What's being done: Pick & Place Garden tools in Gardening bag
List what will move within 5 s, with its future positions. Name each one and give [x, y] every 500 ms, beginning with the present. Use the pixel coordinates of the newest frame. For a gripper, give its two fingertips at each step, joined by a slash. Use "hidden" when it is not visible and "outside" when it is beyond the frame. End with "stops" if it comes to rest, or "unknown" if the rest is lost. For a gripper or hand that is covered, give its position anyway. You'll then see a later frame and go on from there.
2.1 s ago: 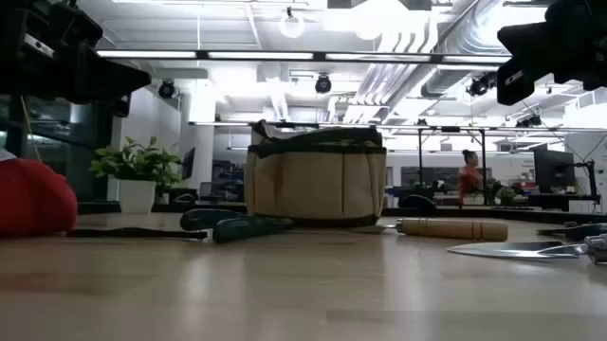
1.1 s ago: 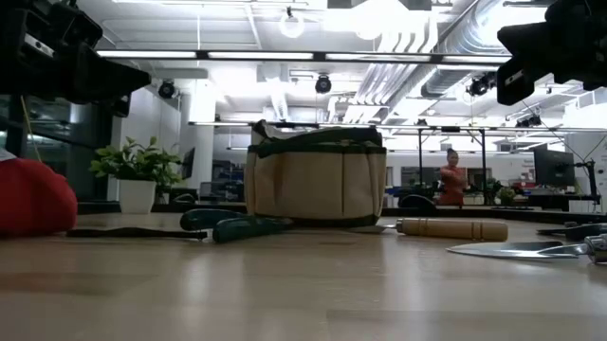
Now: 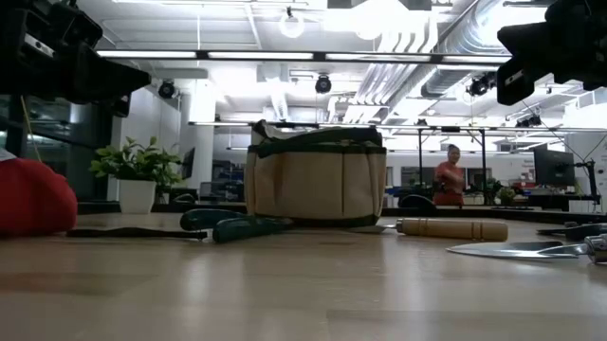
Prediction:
robot's right gripper: [499, 32]/[499, 32] [499, 32]/[499, 33] [499, 33]/[499, 33] [499, 32]/[499, 33] [504, 11]/[504, 11] [505, 2]/[505, 2] [469, 53]/[469, 53] [458, 37]/[458, 37] [464, 50]/[464, 50] [505, 85]/[505, 85] [548, 99]/[548, 99]

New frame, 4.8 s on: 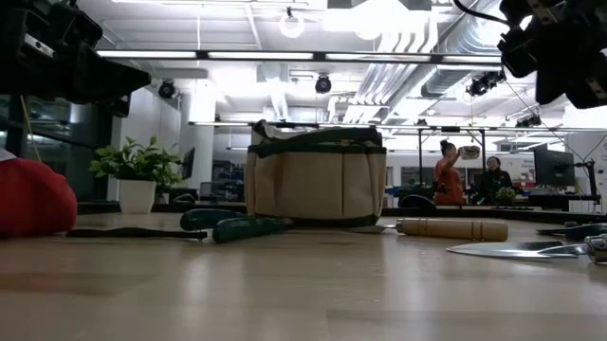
robot's right gripper: [540, 100]/[540, 100] [552, 98]/[552, 98] [554, 97]/[554, 97] [551, 113]/[551, 113] [603, 138]/[603, 138] outside outside outside outside outside outside

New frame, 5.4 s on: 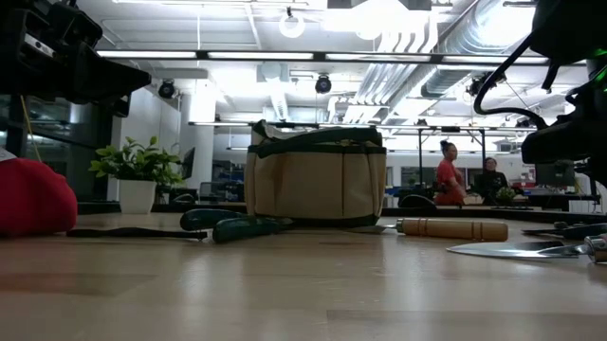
dark pruning shears with wrist strap: [582, 232] [580, 231] [577, 222] [574, 205] [562, 162] [501, 128] [427, 98] [376, 83] [363, 94] [351, 102] [329, 103]
robot's right gripper: outside outside outside outside [599, 171]/[602, 172] [520, 126]/[522, 127] [437, 98]/[439, 97] [381, 89]/[383, 87] [374, 89]/[374, 87] [358, 89]/[356, 86] [338, 87]/[336, 84]

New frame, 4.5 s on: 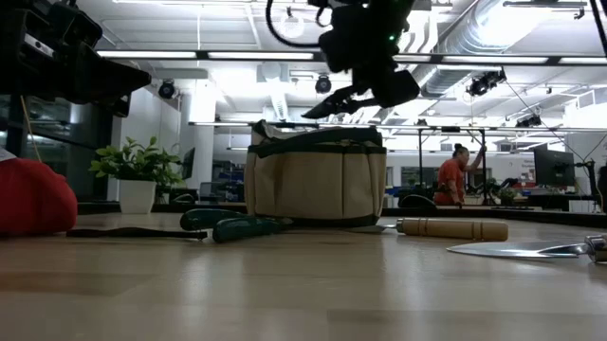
dark pruning shears with wrist strap: [351, 102] [329, 103] [325, 124] [326, 126] [323, 136] [320, 146] [318, 156] [317, 161] [316, 167] hidden hidden
robot's right gripper: [358, 89]/[356, 86] [338, 87]/[336, 84] [337, 108]/[334, 105] [335, 117]/[333, 114] [331, 128]/[328, 123] [327, 130]/[324, 125] [324, 141]/[321, 136] [319, 150]/[317, 147] [315, 154]/[313, 151] [317, 146]/[313, 138] [341, 114]/[339, 110]

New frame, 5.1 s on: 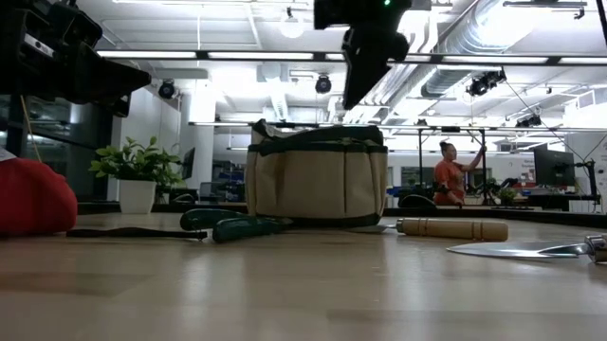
robot's right gripper: [347, 109]/[346, 105] [391, 101]/[392, 100] [440, 99]/[442, 102] [470, 142]/[472, 146] [459, 183]/[467, 186] [452, 212]/[462, 212] [461, 224]/[469, 220] [471, 243]/[477, 238] [477, 246]/[481, 241] stops

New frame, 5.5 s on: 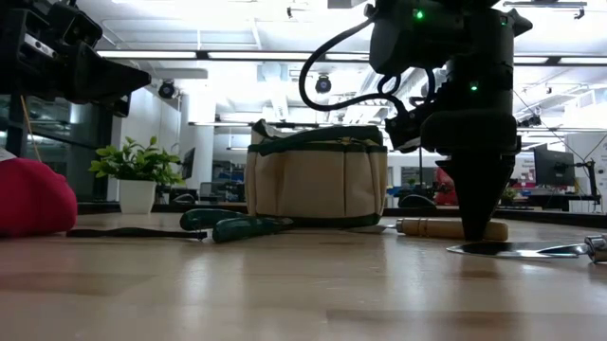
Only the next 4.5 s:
narrow trowel with wooden handle: [432, 229] [433, 229] [434, 229] [439, 222] [450, 190] [446, 138] [408, 93] [381, 101] [349, 107] [321, 117]
robot's right gripper: [482, 246]/[483, 244] [479, 240]/[480, 238] [480, 239]/[480, 237] [486, 236]/[486, 234] [493, 198]/[492, 198] [498, 144]/[494, 146] [450, 102]/[447, 104] [416, 101]/[413, 101] [387, 107]/[384, 103] [363, 119]/[360, 116]

